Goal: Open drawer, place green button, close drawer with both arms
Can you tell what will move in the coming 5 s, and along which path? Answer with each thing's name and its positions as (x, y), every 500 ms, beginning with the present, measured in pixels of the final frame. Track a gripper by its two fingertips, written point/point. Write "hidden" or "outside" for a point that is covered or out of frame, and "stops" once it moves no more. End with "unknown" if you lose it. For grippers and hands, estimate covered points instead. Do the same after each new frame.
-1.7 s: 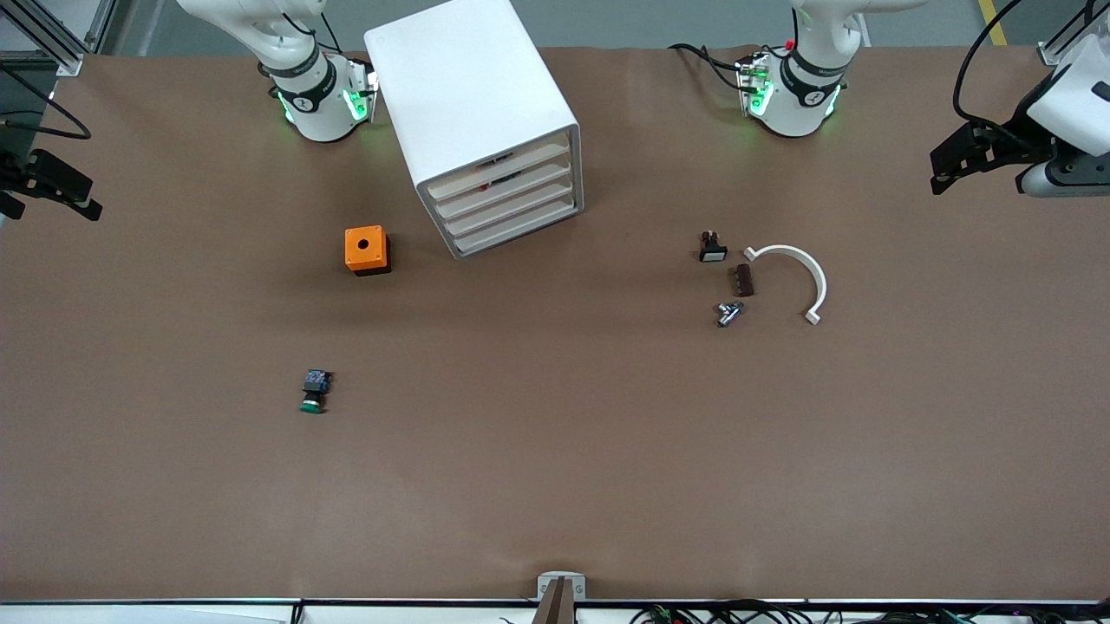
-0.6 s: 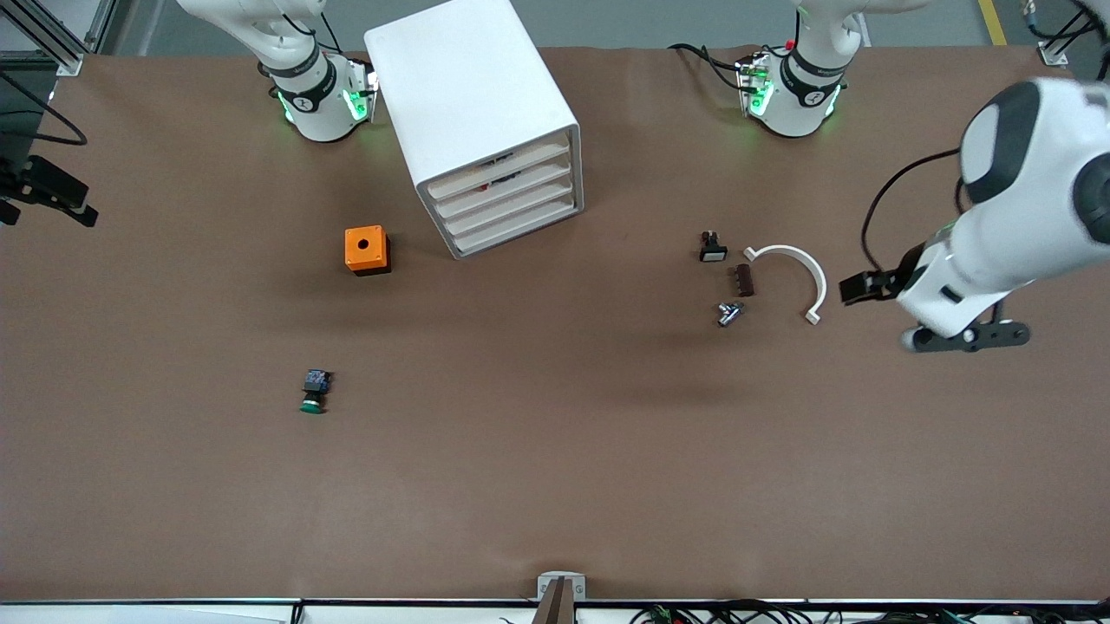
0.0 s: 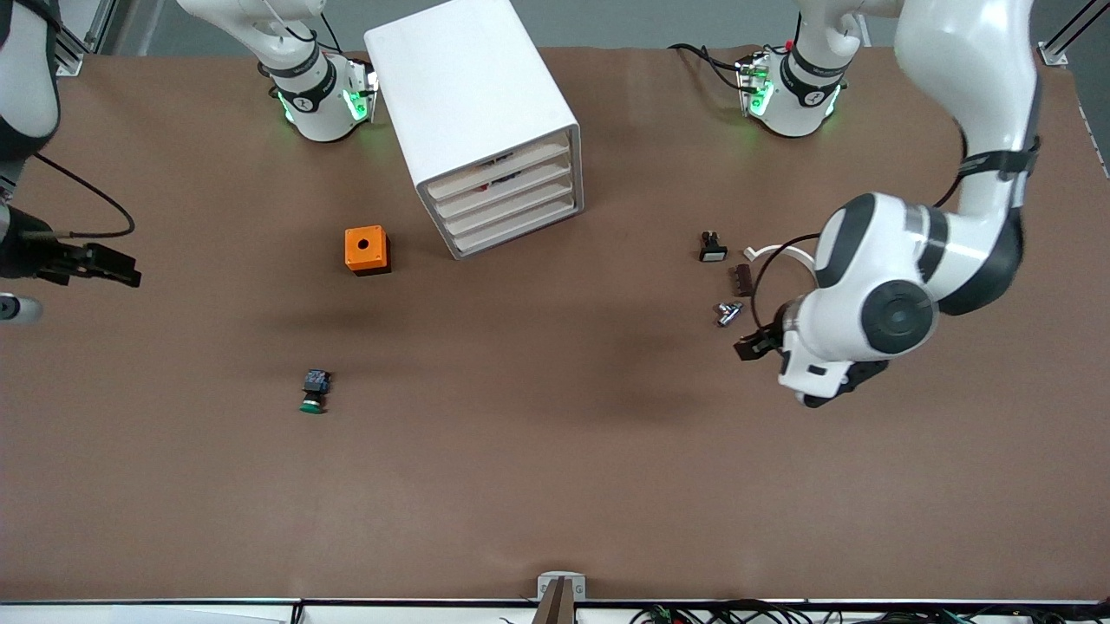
white drawer: (491, 165) (491, 165) (491, 165) (491, 165) (491, 165) (491, 165) (491, 165) (491, 165) (504, 193) (520, 228) (526, 242)
robot's left gripper: (746, 343)/(794, 316) (658, 343)/(688, 304) (605, 328)/(619, 283) (560, 288)/(560, 249) (520, 233)/(509, 206) (520, 213)/(512, 193) (520, 209)/(513, 191) (517, 205)/(515, 200) (533, 238)/(531, 233) (549, 274)/(548, 268) (562, 308)/(557, 285)
robot's right gripper: (71, 279)/(136, 281) (143, 335)/(199, 344) (203, 376)/(253, 385) (257, 396)/(302, 407) (269, 398)/(313, 408) (277, 397)/(320, 407) (278, 396)/(321, 406) (286, 385)/(329, 394) (289, 380)/(332, 389) (304, 381)/(326, 386) (311, 378)/(330, 383)

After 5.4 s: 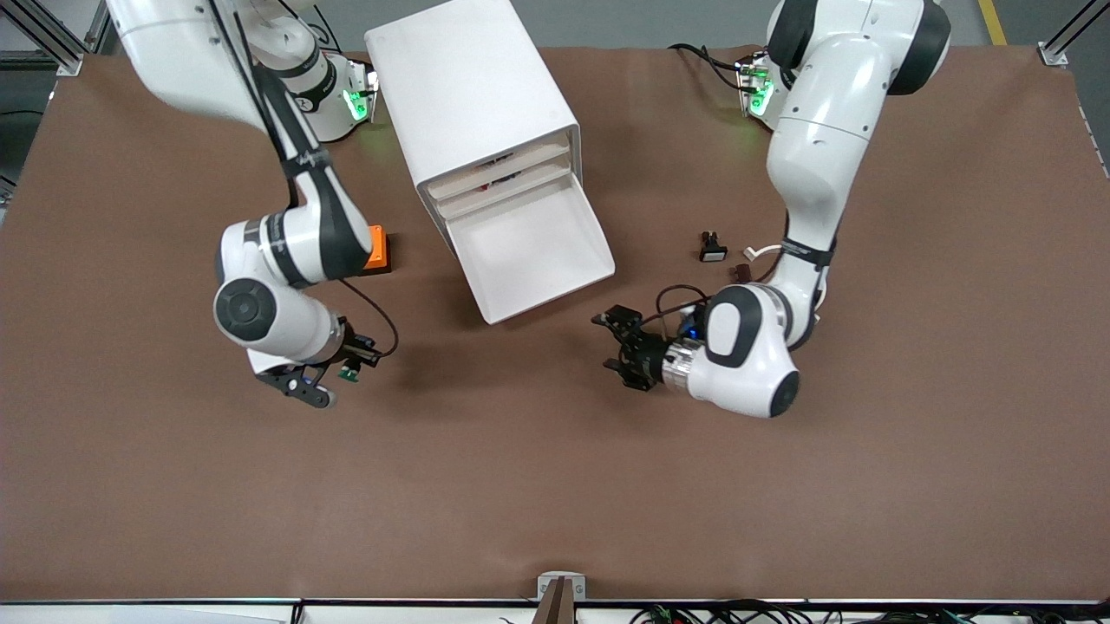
green push button: (352, 361) (433, 300) (502, 268) (520, 276) (535, 279) (539, 282) (543, 284) (544, 283) (543, 283) (533, 275) hidden
white drawer: (527, 244) (527, 244) (527, 244) (527, 244) (527, 244) (527, 244) (527, 244) (527, 244) (527, 244) (519, 235) (504, 199)
robot's left gripper: (604, 360)/(592, 319) (661, 399)/(650, 353) (701, 408)/(698, 352) (666, 373)/(683, 320) (638, 373)/(678, 338) (629, 381)/(677, 364) (589, 364)/(636, 354) (567, 347)/(612, 336) (544, 324)/(588, 313) (529, 306)/(573, 296) (501, 269)/(544, 259)
robot's right gripper: (351, 347)/(370, 355) (438, 282)/(454, 297) (509, 253)/(521, 270) (529, 266)/(539, 283) (541, 264)/(550, 281) (544, 267)/(553, 284) (544, 261)/(562, 290) (487, 267)/(528, 295) (337, 290)/(392, 306) (188, 286)/(248, 292) (91, 275)/(156, 277)

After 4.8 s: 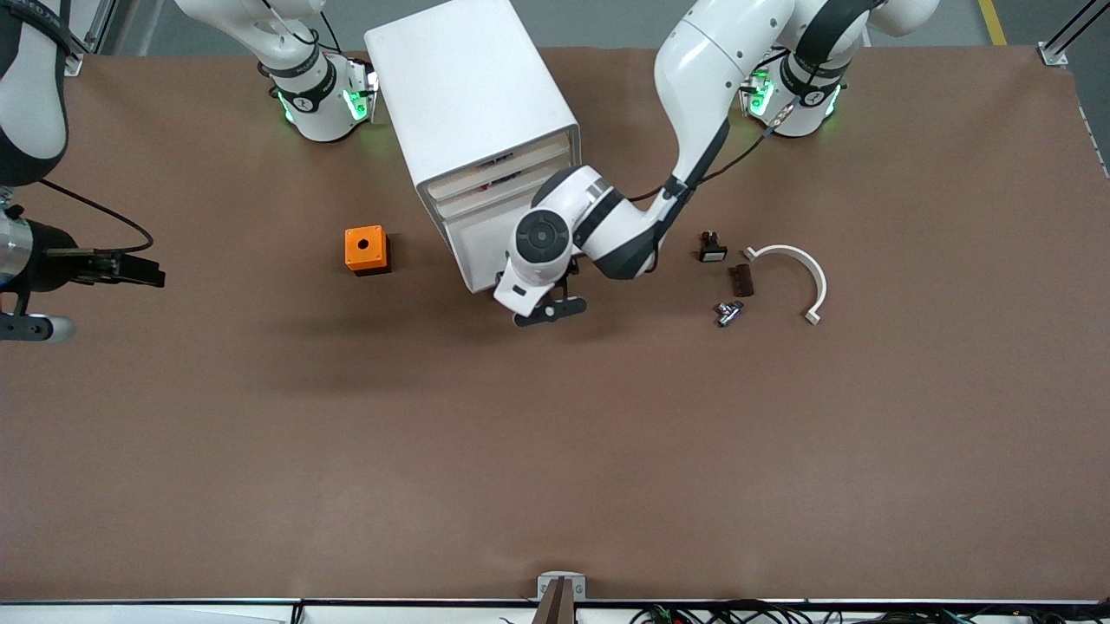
white drawer: (510, 213) (493, 172) stops
robot's left gripper: (514, 287)/(557, 276) (488, 246)/(529, 234) (481, 233)/(521, 219) (481, 233)/(521, 219) (504, 290)/(545, 269) (608, 366)/(651, 336) (756, 393)/(803, 360) (882, 319)/(941, 297) (918, 232)/(988, 220) (934, 212)/(1006, 206) (933, 206)/(1006, 200)
robot's right gripper: (99, 278)/(164, 280) (77, 277)/(144, 280) (45, 263)/(117, 266) (12, 234)/(86, 239) (23, 230)/(97, 234) (37, 222)/(109, 224) (41, 213)/(111, 215) (36, 211)/(105, 214) stops

